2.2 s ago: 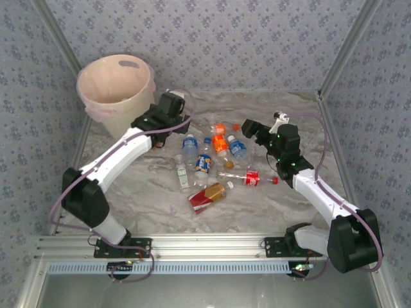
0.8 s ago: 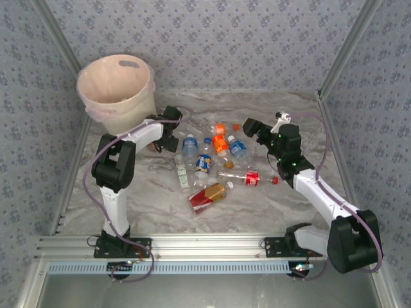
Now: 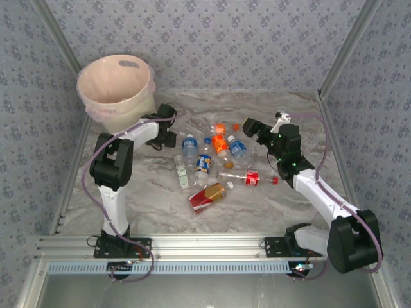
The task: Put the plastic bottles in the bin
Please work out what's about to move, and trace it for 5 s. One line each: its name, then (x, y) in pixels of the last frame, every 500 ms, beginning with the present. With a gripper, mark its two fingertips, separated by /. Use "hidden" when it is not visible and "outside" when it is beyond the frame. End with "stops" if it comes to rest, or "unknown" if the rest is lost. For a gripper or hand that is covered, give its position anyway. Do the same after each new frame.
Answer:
brown drink bottle with cream cap: (159, 133) (163, 132) (178, 117) (174, 83) (142, 63) (128, 86) hidden hidden hidden hidden hidden
robot's left gripper: (155, 142)/(169, 143) (161, 142)/(172, 143) (169, 129)/(180, 131) (167, 100)/(180, 101) (136, 81)/(149, 80) (106, 81)/(122, 78) (103, 87)/(127, 82) (124, 86)/(146, 81) (155, 90)/(176, 88) (165, 103)/(184, 103) (165, 103)/(185, 103)
robot's right gripper: (247, 120)/(264, 127) (243, 121)/(260, 125) (236, 122)/(254, 123) (236, 122)/(254, 122) (235, 122)/(253, 123) (234, 121)/(253, 122) (236, 121)/(255, 123) (243, 135)/(264, 139) (243, 152)/(263, 153) (237, 158)/(254, 156) (237, 162)/(252, 158)

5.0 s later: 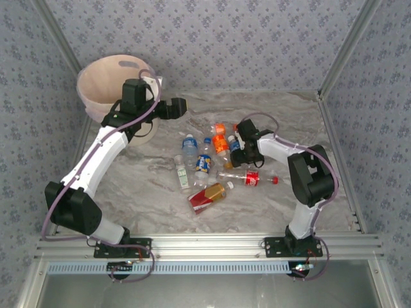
blue-label water bottle: (239, 151) (243, 145) (244, 133) (235, 131) (225, 129) (220, 128) (219, 128) (216, 126) (208, 116) (188, 91) (139, 68)
robot's left gripper: (165, 103)/(185, 103) (165, 103)/(185, 103) (175, 112)/(193, 108) (200, 117)/(215, 115) (212, 117)/(224, 116) (216, 121)/(227, 119) (218, 122)/(226, 121) (215, 120)/(223, 119) (206, 108)/(215, 106) (188, 84)/(198, 83) (130, 53)/(146, 51)
robot's right gripper: (237, 162)/(252, 158) (244, 160)/(256, 157) (241, 145)/(254, 143) (228, 137)/(240, 136) (214, 138)/(224, 136) (210, 139)/(219, 137) (208, 141)/(218, 139) (209, 149)/(225, 143) (224, 147)/(242, 138) (239, 136)/(261, 132) (240, 133)/(261, 132)

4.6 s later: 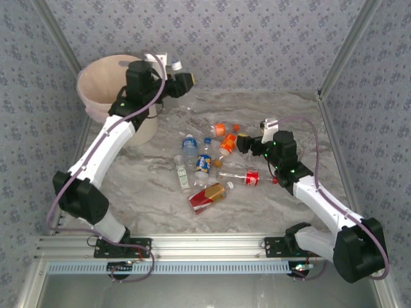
blue-label water bottle: (184, 86) (128, 64) (123, 75) (119, 87) (116, 96) (118, 95) (121, 94) stops
robot's left gripper: (180, 76)/(192, 76) (119, 52)/(135, 50) (94, 63)/(110, 59) (92, 87)/(110, 79) (90, 87)/(113, 77) (121, 84)/(145, 78) (163, 96)/(187, 94) (178, 126)/(198, 123) (180, 142)/(196, 139) (182, 148)/(197, 145) (183, 147)/(196, 145)
robot's right gripper: (240, 134)/(262, 131) (239, 134)/(260, 132) (240, 134)/(260, 133) (239, 133)/(260, 133) (239, 134)/(260, 133) (245, 132)/(265, 135) (253, 129)/(272, 136) (256, 131)/(275, 139) stops

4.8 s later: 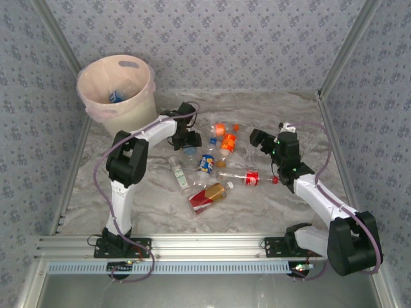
blue-label water bottle: (191, 153) (190, 143) (189, 130) (179, 105) (152, 81) (128, 74) (124, 84) (125, 94) hidden hidden hidden
robot's left gripper: (184, 148)/(197, 146) (182, 141)/(195, 139) (182, 126)/(195, 123) (175, 104)/(189, 103) (140, 69)/(156, 65) (109, 62)/(126, 56) (109, 75)/(124, 68) (117, 80)/(138, 69) (133, 77)/(155, 70) (150, 91)/(170, 87) (156, 99)/(175, 95)
robot's right gripper: (256, 131)/(275, 139) (255, 131)/(274, 138) (248, 130)/(267, 133) (241, 129)/(260, 131) (234, 129)/(255, 128) (234, 128)/(254, 126) (236, 130)/(256, 129) (236, 131)/(257, 130) (237, 136)/(257, 138) (222, 149)/(239, 149) (221, 155)/(236, 155)

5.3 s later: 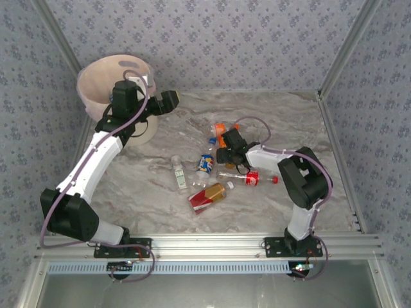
orange-label bottle with gold cap: (225, 148) (224, 140) (223, 132) (220, 126) (214, 123) (210, 121) (206, 120) (194, 110) (180, 99) hidden hidden
robot's left gripper: (157, 100)/(176, 95) (159, 103)/(178, 99) (175, 108)/(192, 105) (194, 114)/(209, 113) (208, 112)/(220, 112) (214, 118)/(222, 118) (208, 116)/(217, 115) (198, 109)/(207, 107) (167, 81)/(178, 79) (132, 49)/(147, 47) (96, 50)/(110, 46)
robot's right gripper: (221, 156)/(236, 156) (227, 154)/(238, 153) (227, 142)/(238, 141) (214, 138)/(224, 135) (206, 136)/(215, 132) (203, 135)/(211, 132) (203, 142)/(218, 135) (215, 137)/(231, 129) (224, 134)/(243, 130) stops

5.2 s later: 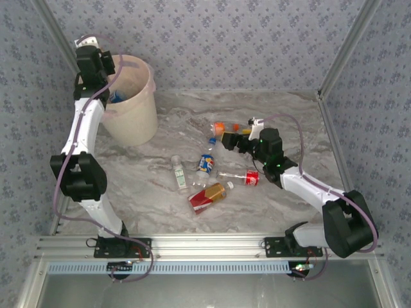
small clear bottle with green-white label: (180, 175) (180, 175) (180, 175) (180, 175) (180, 175) (180, 175) (180, 176) (177, 174) (177, 164) (179, 151) (180, 138)
robot's left gripper: (89, 57)/(103, 54) (93, 65)/(112, 63) (93, 68)/(116, 62) (124, 69)/(148, 62) (156, 108)/(180, 102) (166, 167)/(189, 163) (170, 182)/(191, 178) (168, 183)/(186, 180) (171, 181)/(184, 179) (171, 169)/(182, 167) (177, 145)/(189, 143)
robot's right gripper: (224, 133)/(242, 132) (224, 133)/(242, 132) (226, 135)/(244, 134) (232, 132)/(252, 133) (237, 134)/(256, 136) (238, 135)/(256, 139) (238, 135)/(256, 139) (237, 136)/(255, 140) (229, 138)/(247, 138) (221, 140)/(238, 135) (218, 139)/(235, 133)

